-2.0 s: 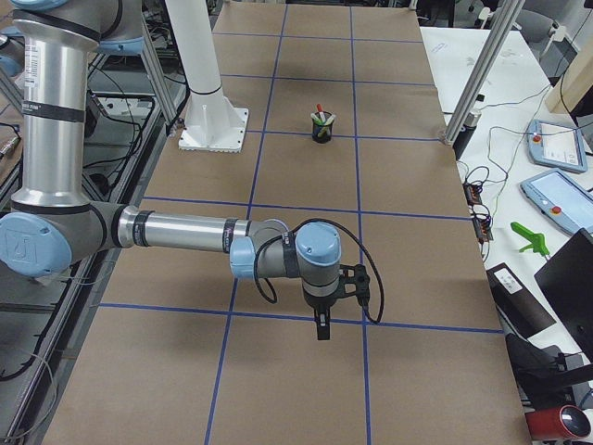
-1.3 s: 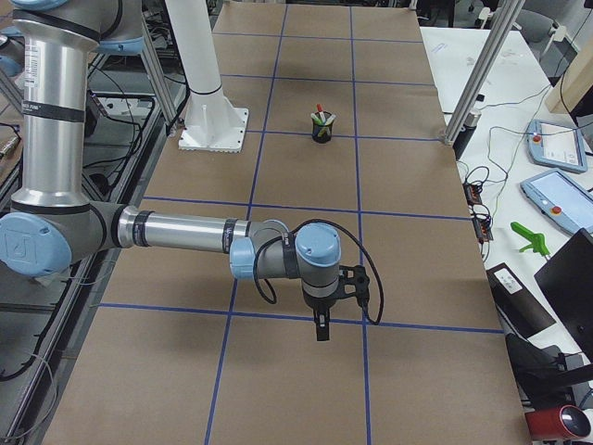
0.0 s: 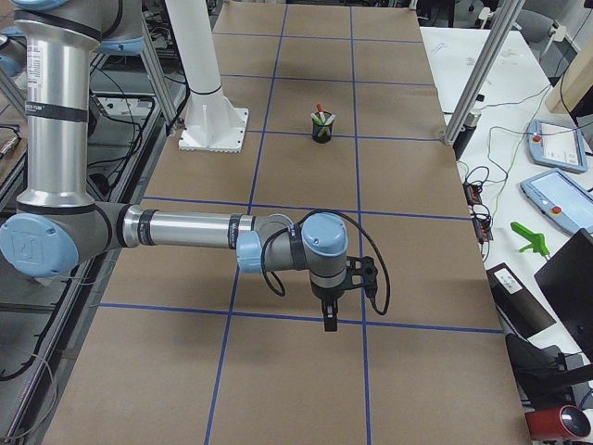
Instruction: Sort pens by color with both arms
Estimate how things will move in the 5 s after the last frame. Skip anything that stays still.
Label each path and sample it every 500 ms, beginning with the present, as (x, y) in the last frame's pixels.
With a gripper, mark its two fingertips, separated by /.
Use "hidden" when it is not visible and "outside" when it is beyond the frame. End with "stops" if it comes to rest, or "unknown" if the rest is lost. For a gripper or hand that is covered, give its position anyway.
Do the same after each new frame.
robot's right gripper: (330, 292)/(331, 325) (350, 257)/(349, 289) (376, 217)/(371, 246) (392, 182)/(385, 208) (382, 144)/(374, 166) (368, 121)/(358, 139) (350, 116)/(343, 132) (348, 104)/(341, 118) (349, 93)/(343, 105) (348, 98)/(344, 108) (338, 105)/(335, 113)

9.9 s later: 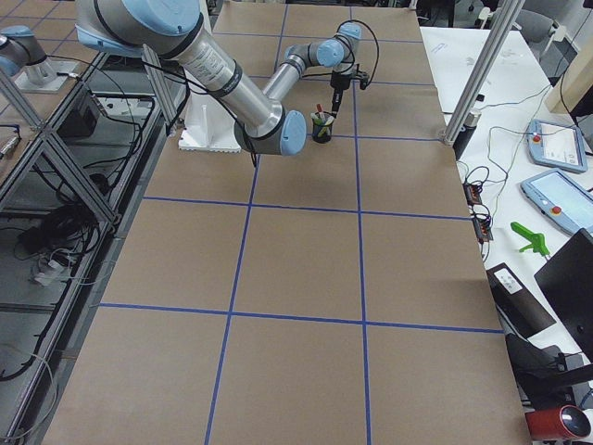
blue marker pen: (324, 127) (324, 127) (324, 127) (324, 127) (323, 128) (323, 126) (323, 124) (322, 122) (329, 116) (337, 133) (345, 154)
robot's right gripper: (333, 115)/(333, 119) (333, 115)/(332, 119) (332, 118)/(331, 120) (331, 119)/(331, 121) (330, 118)/(330, 120) (330, 116)/(330, 118) (333, 111)/(333, 113) (333, 109)/(333, 111) (340, 105)/(340, 107) (347, 120)/(346, 122) (356, 147)/(356, 149)

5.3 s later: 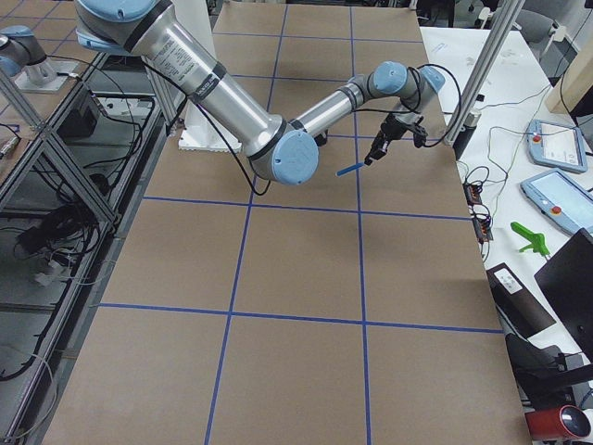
blue marker pen: (351, 169) (350, 167) (349, 165) (348, 165) (344, 170) (341, 174) (340, 179) (341, 183) stops
robot's left gripper: outside/(337, 0) outside/(337, 0) outside/(337, 1) outside/(337, 0) outside/(337, 0) outside/(338, 0) outside outside outside/(343, 2) (342, 9)/(342, 15) (335, 30)/(336, 34)
robot's right gripper: (365, 161)/(365, 164) (363, 163)/(364, 166) (363, 160)/(363, 163) (362, 157)/(363, 160) (359, 164)/(359, 168) (354, 172)/(354, 175) (351, 172)/(352, 175) (351, 170)/(352, 177) (357, 164)/(358, 175) (378, 158)/(378, 175) (394, 167)/(391, 187)

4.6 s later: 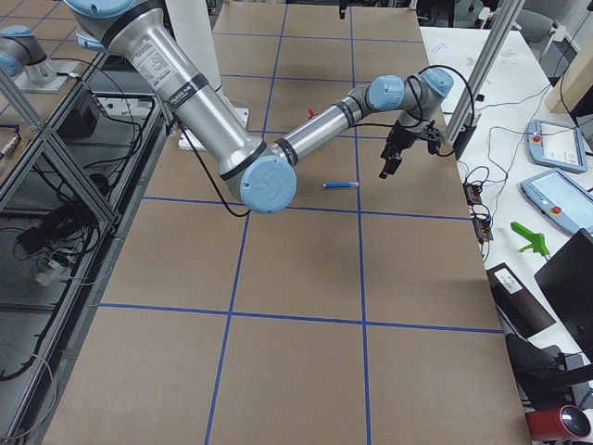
robot's left gripper: (340, 15)/(340, 20) (333, 36)/(334, 40) (325, 52)/(326, 55) (318, 71)/(319, 75) (313, 90)/(314, 94) (307, 101)/(308, 105) (308, 108)/(309, 111) (311, 111)/(312, 113) stops
robot's right gripper: (382, 160)/(382, 178) (397, 174)/(391, 195) (395, 192)/(383, 211) (391, 210)/(373, 225) (387, 214)/(368, 229) (387, 209)/(368, 224) (378, 211)/(358, 228) (378, 212)/(359, 230) (376, 221)/(356, 238) (377, 229)/(357, 246) (383, 225)/(363, 244)

